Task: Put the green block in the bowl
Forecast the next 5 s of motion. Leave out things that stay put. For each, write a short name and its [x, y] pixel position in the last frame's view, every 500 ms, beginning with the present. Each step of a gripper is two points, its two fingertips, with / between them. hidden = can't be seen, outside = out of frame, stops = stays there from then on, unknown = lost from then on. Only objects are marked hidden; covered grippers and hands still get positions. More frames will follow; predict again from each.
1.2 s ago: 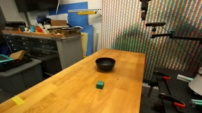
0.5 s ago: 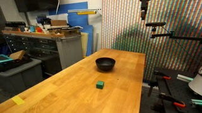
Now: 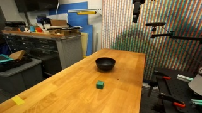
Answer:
green block: [100, 85] [100, 85] [100, 85] [100, 85] [100, 85] [100, 85] [100, 85] [100, 85] [100, 81] [101, 73] [105, 63]
gripper: [135, 23]/[134, 23] [126, 34]/[125, 37] [119, 50]/[120, 54] [114, 67]/[115, 75] [107, 78]/[106, 87] [101, 80]/[99, 90] [99, 78]/[97, 87] [101, 83]/[100, 90] [101, 82]/[100, 86] [100, 68]/[99, 71] [105, 55]/[103, 57]

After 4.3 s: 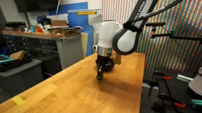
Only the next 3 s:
green block: [100, 77] [103, 68] [106, 58] hidden hidden hidden hidden
gripper: [101, 76]/[99, 80] [102, 58]/[100, 61] [107, 57]/[105, 59] [108, 62]/[106, 63] [107, 60]/[104, 63] [108, 53]/[103, 55] [110, 45]/[105, 47]

